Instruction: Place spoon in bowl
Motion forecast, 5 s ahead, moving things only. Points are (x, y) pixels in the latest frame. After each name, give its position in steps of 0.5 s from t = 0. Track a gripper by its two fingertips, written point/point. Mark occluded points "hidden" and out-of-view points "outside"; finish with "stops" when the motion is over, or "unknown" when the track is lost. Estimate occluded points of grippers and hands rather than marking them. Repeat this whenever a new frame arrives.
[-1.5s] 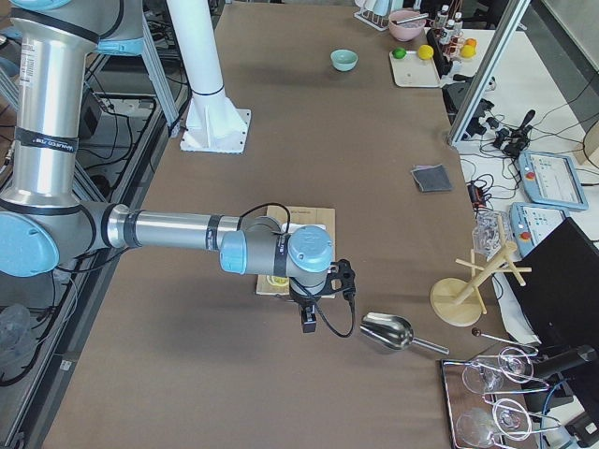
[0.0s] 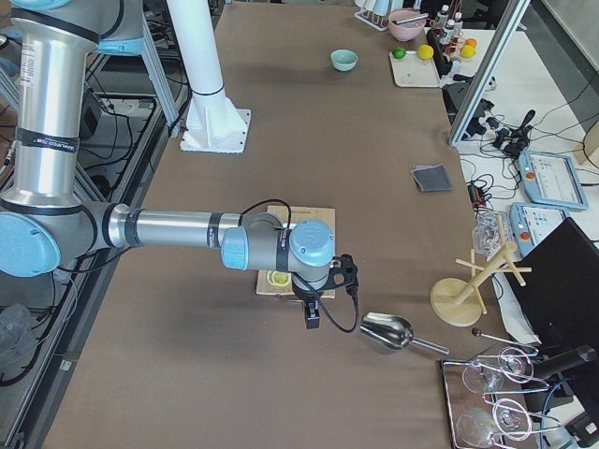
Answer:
left gripper: (313, 328)/(313, 321) (316, 325)/(316, 317) (320, 321)/(320, 313) (324, 316)/(324, 309) (329, 309)/(329, 302) (332, 298)/(332, 292) (333, 281)/(333, 275) (333, 268)/(333, 261) (334, 258)/(334, 251) (335, 253)/(335, 246) (336, 247)/(336, 241)
right gripper: outside outside outside outside outside outside outside (341, 36)/(341, 32) (343, 48)/(343, 44) (344, 55)/(344, 51) (345, 55)/(345, 51)

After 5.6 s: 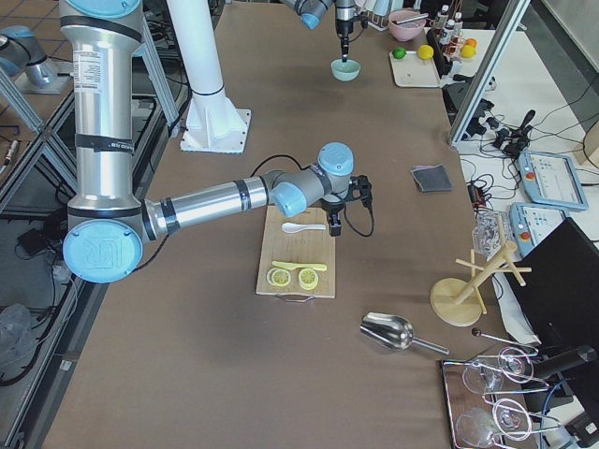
white spoon: (301, 227) (301, 227) (301, 227) (301, 227) (301, 227) (302, 225) (303, 223) (304, 220) (309, 181) (314, 139) (314, 132)
light green bowl: (345, 70) (331, 98) (317, 123) (313, 127) (308, 131) stops
left gripper: (336, 236)/(336, 230) (325, 231)/(325, 226) (315, 227)/(315, 222) (313, 230)/(313, 224) (311, 232)/(311, 226) (311, 229)/(311, 224) (312, 225)/(312, 221) (313, 222)/(313, 218) (315, 183)/(315, 179) (318, 141)/(318, 138) (317, 134)/(317, 130)
right gripper: (344, 63)/(344, 60) (329, 89)/(329, 86) (315, 114)/(315, 111) (311, 117)/(311, 115) (307, 121)/(307, 118) (308, 121)/(308, 117) (309, 120)/(309, 116) (310, 119)/(310, 114) (318, 95)/(318, 91) (326, 70)/(326, 66) (330, 68)/(330, 64)

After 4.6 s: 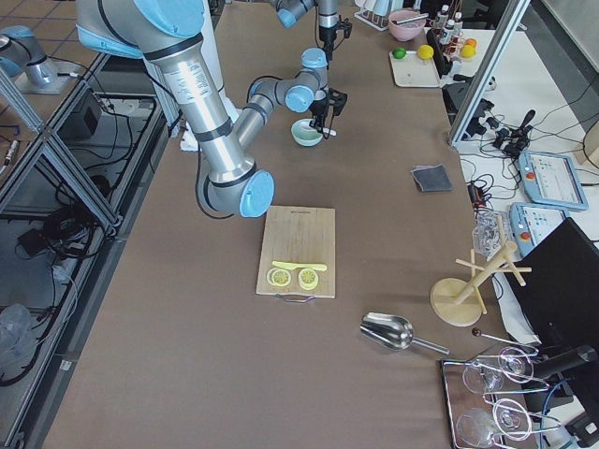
left gripper: (319, 131)/(319, 127) (316, 135)/(316, 131) (318, 155)/(318, 151) (327, 201)/(328, 196) (336, 247)/(337, 242) (333, 262)/(334, 257) (330, 275)/(331, 269) (326, 288)/(327, 282) (323, 289)/(324, 283) (321, 290)/(322, 283) (314, 308)/(314, 302)
right gripper: (328, 64)/(328, 60) (331, 69)/(331, 65) (333, 63)/(333, 59) (334, 36)/(334, 32) (335, 10)/(335, 6) outside outside outside outside outside outside

